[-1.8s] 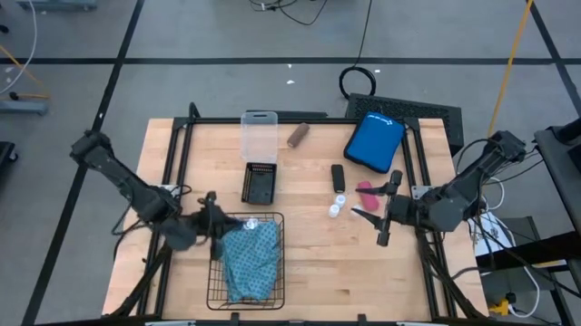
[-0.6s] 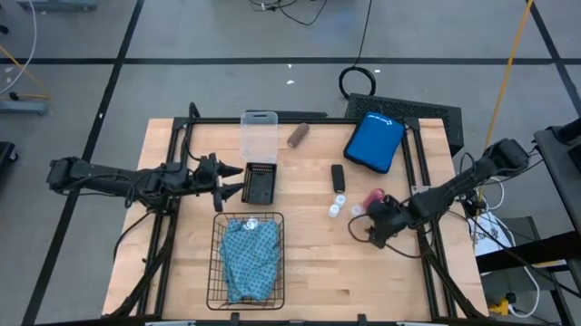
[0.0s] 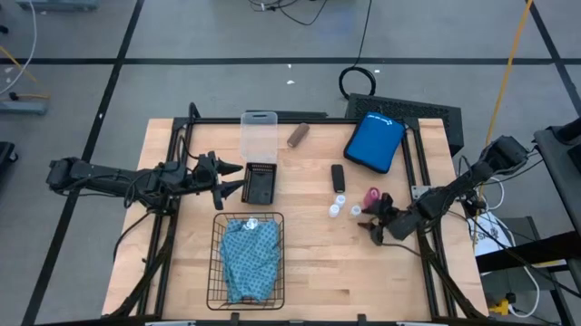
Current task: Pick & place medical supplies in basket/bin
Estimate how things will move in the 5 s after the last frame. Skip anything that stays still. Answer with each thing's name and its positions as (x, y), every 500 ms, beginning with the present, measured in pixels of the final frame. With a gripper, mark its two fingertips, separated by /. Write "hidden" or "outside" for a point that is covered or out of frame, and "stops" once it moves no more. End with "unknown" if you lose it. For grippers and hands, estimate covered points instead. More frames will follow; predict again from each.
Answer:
small white bottle: (355, 211) (353, 211) (352, 211) (351, 210) (351, 210) (351, 209) (351, 207) (340, 195) (324, 187) (312, 189) (312, 189)
pink bandage roll: (371, 198) (371, 196) (370, 193) (368, 192) (359, 194) (352, 197) (352, 197) (352, 197) (352, 197) hidden hidden
robot's left gripper: (245, 167)/(248, 180) (245, 167)/(248, 180) (245, 167)/(248, 180) (245, 167)/(248, 181) (245, 167)/(248, 181) (245, 167)/(248, 181) (245, 165)/(248, 178) (266, 167)/(268, 183) (297, 173)/(297, 189) (307, 179)/(307, 195) (311, 182)/(310, 197)
robot's right gripper: (363, 217)/(367, 206) (363, 211)/(367, 199) (357, 216)/(360, 203) (351, 218)/(354, 205) (347, 216)/(350, 203) (346, 213)/(349, 205) (345, 213)/(347, 204) (337, 201)/(340, 192) (314, 188)/(317, 179) (304, 192)/(307, 183) (302, 195)/(305, 185)

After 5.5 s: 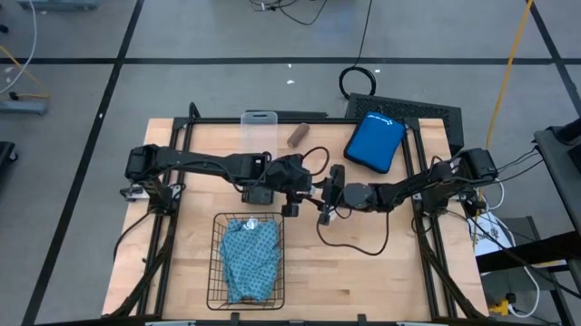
small white bottle: (311, 189) (291, 177) (271, 166) (260, 167) (256, 168) (255, 169) (254, 171) (251, 177) (252, 186) stops
robot's left gripper: (312, 184)/(311, 194) (306, 174)/(307, 182) (273, 160)/(275, 167) (258, 163)/(262, 169) (253, 163)/(257, 168) (252, 165)/(256, 170) (255, 167)/(259, 172) (252, 164)/(260, 173) (253, 164)/(260, 173) (260, 168)/(267, 177) (262, 157)/(268, 169)
robot's right gripper: (302, 195)/(305, 186) (303, 195)/(306, 184) (312, 192)/(315, 183) (314, 192)/(316, 183) (314, 192)/(316, 183) (314, 192)/(316, 183) (314, 192)/(316, 183) (314, 192)/(316, 183) (314, 192)/(316, 183) (314, 192)/(316, 183) (330, 206)/(332, 197)

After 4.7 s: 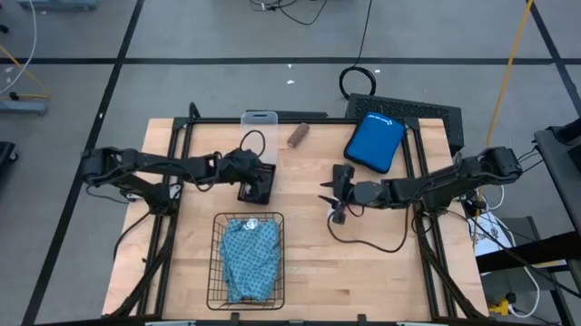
robot's left gripper: (263, 166)/(269, 177) (262, 154)/(268, 166) stops
robot's right gripper: (317, 196)/(319, 186) (333, 221)/(334, 209) (333, 222)/(334, 209) (326, 226)/(327, 213) (327, 226)/(328, 215) (337, 226)/(339, 215) (335, 226)/(337, 215) (328, 225)/(329, 214) (324, 225)/(325, 214) stops

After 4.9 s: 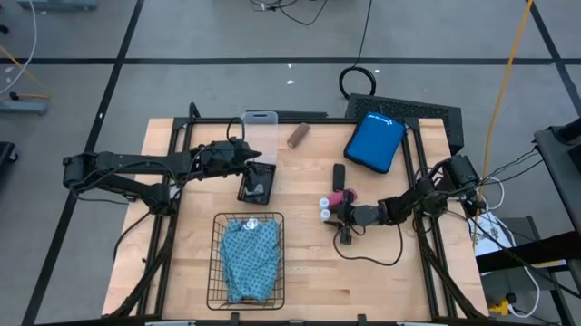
small white bottle: (325, 216) (323, 216) (328, 204) (333, 193) (339, 188) (346, 188) (347, 190) (339, 195) (335, 198) (334, 198) (325, 194)
robot's left gripper: (263, 154)/(269, 165) (263, 154)/(269, 165) (263, 154)/(269, 165) (263, 153)/(270, 164) (263, 153)/(270, 164) (263, 153)/(270, 164) (269, 159)/(274, 169) (280, 169)/(283, 182) (301, 181)/(301, 195) (321, 185)/(320, 200) (330, 187)/(329, 202)
robot's right gripper: (323, 221)/(324, 213) (321, 220)/(321, 213) (318, 218)/(319, 210) (324, 199)/(326, 191) (339, 187)/(340, 178) (347, 190)/(349, 182) (344, 196)/(345, 188) (334, 204)/(334, 196) (333, 206)/(333, 198) (332, 206)/(332, 198) (324, 209)/(324, 200)

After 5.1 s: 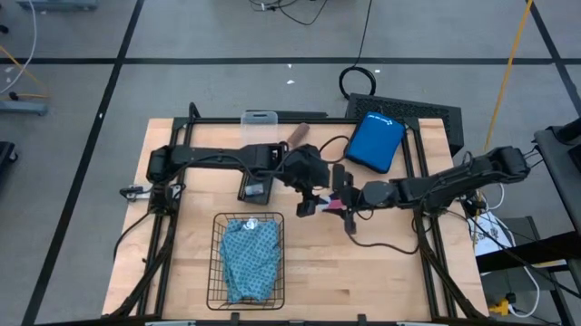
robot's left gripper: (328, 188)/(327, 203) (322, 198)/(321, 213) (324, 197)/(323, 212) (323, 196)/(322, 211) (322, 194)/(322, 209) (322, 194)/(322, 209) (323, 197)/(323, 207) stops

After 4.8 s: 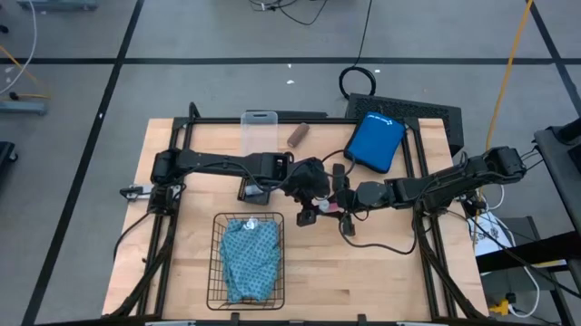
small white bottle: (319, 197) (319, 197) (320, 197) (319, 193) (306, 183) (280, 175) (260, 172) (252, 169) (251, 172) stops
robot's left gripper: (323, 197)/(323, 213) (325, 198)/(325, 212) (326, 196)/(326, 209) (327, 198)/(327, 206) (315, 178)/(316, 187) (280, 166)/(282, 174) (263, 166)/(266, 173) (253, 164)/(257, 170) (252, 168)/(256, 173) (254, 167)/(258, 172) (251, 163)/(260, 174)
robot's right gripper: (320, 214)/(319, 205) (320, 214)/(319, 205) (320, 214)/(319, 205) (320, 213)/(319, 205) (332, 210)/(332, 200) (335, 208)/(335, 200) (333, 203)/(333, 195) stops

